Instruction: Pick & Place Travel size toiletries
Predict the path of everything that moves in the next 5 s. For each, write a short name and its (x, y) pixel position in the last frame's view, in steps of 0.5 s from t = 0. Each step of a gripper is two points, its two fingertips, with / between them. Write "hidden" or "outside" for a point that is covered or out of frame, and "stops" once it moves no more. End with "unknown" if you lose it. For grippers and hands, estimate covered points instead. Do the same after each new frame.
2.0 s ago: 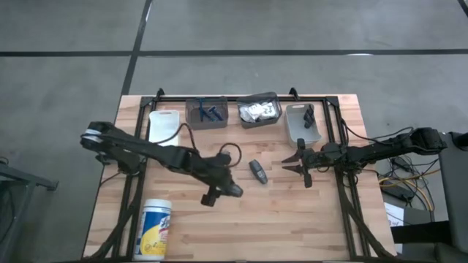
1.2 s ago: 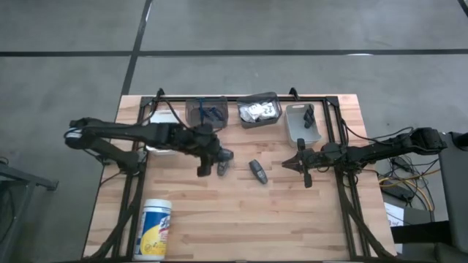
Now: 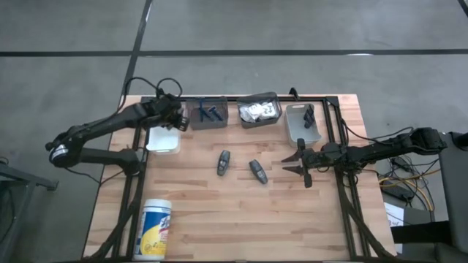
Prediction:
dark gray deodorant stick: (173, 117) (167, 128) (168, 133) (169, 134) (170, 135) stops
robot's left gripper: (172, 114)/(180, 118) (163, 123)/(172, 126) (166, 128)/(175, 132) (166, 129)/(176, 133) (166, 128)/(176, 132) (167, 128)/(177, 132) (168, 122)/(178, 126) (169, 120)/(179, 124) (188, 117)/(197, 122) (200, 124)/(208, 130) (213, 136)/(220, 143)

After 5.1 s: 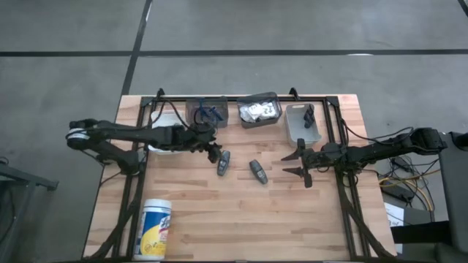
robot's left gripper: (215, 138)/(221, 145) (224, 150)/(230, 158) (223, 152)/(230, 158) (220, 154)/(228, 161) stops

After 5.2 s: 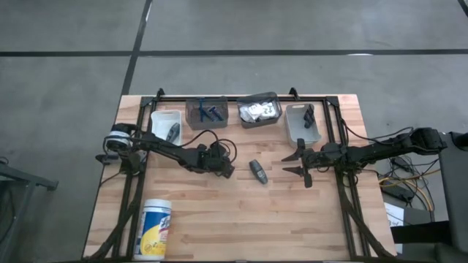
dark gray deodorant stick: (223, 163) (221, 158) (219, 152) (215, 147) (204, 140) (188, 132) (176, 128) (170, 128) (165, 129) stops
robot's left gripper: (219, 156)/(227, 161) (220, 155)/(227, 161) (221, 148)/(228, 154) (215, 140)/(223, 147) (207, 137)/(214, 144) (191, 125)/(200, 130) (179, 121)/(189, 125) (168, 118)/(178, 122) (158, 122)/(168, 124) stops

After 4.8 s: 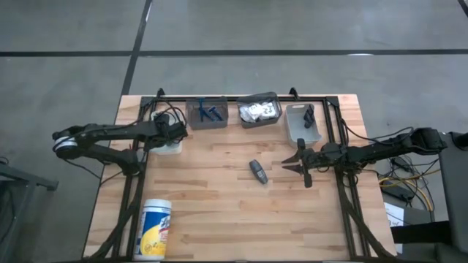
robot's left gripper: (159, 125)/(169, 127) (159, 126)/(170, 127) (161, 125)/(172, 126) (161, 125)/(172, 126) (162, 125)/(172, 127) (162, 125)/(173, 126) (163, 125)/(173, 126) (162, 123)/(177, 125) (170, 118)/(186, 120) (191, 122)/(207, 126) (216, 131)/(231, 138)

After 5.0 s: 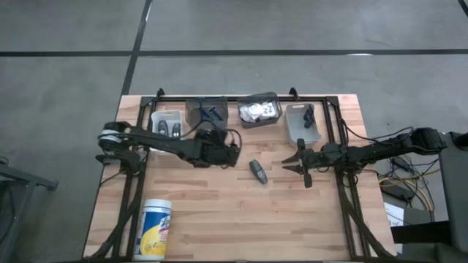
robot's left gripper: (216, 131)/(231, 138) (246, 140)/(256, 155) (253, 144)/(262, 160) (258, 156)/(262, 174) (258, 159)/(260, 177) (260, 163)/(260, 181) (253, 162)/(254, 179) (258, 164)/(257, 181) (261, 166)/(256, 181) (258, 165)/(255, 180) (254, 169)/(254, 181)

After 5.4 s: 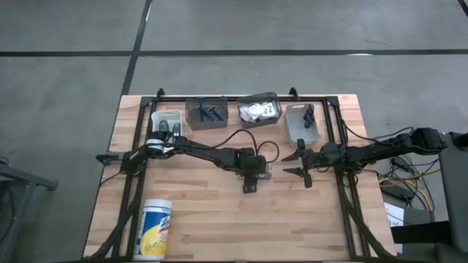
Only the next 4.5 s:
dark gray deodorant stick: (259, 174) (255, 175) (250, 175) (240, 168) (229, 161) (219, 154) (207, 142) (195, 130) (180, 126) (168, 126)
robot's left gripper: (254, 170)/(255, 180) (251, 170)/(252, 181) (247, 169)/(247, 180) (248, 165)/(248, 176) (236, 157)/(237, 168) (217, 151)/(220, 161) (199, 139)/(206, 147) (189, 132)/(197, 136) (180, 130)/(189, 133) (170, 132)/(180, 134)

